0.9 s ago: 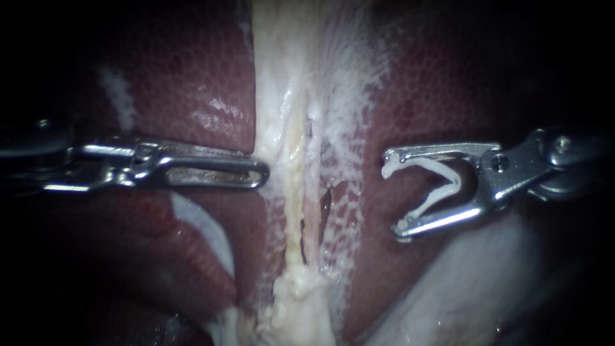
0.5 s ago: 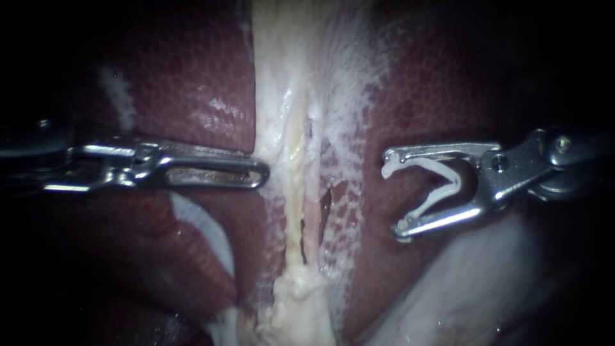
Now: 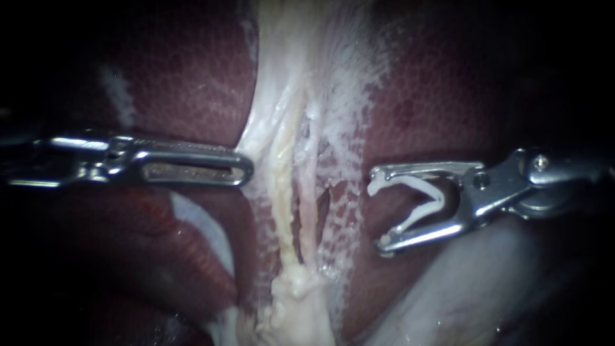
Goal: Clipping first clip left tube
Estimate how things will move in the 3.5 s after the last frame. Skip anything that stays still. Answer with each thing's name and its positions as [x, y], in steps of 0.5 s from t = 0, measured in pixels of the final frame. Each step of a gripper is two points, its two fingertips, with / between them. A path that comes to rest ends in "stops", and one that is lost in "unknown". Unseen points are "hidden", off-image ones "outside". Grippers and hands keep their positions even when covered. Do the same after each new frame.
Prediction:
white surgical clip: [408, 205] [364, 236] [322, 245] [309, 249] [293, 261] [272, 268] [265, 268] [260, 268]
pale gallbladder neck with yellowish duct: [282, 133] [267, 131] stops
left gripper: [252, 170]/[248, 162] [232, 159]/[227, 151] [232, 163]/[228, 156] [233, 165]/[228, 157] stops
right gripper: [371, 175]/[380, 252] [332, 210]/[331, 278] [292, 221]/[289, 285] [280, 226]/[278, 287] [271, 237]/[264, 297] [251, 246]/[243, 304] [239, 250]/[237, 301] [232, 252]/[234, 300]

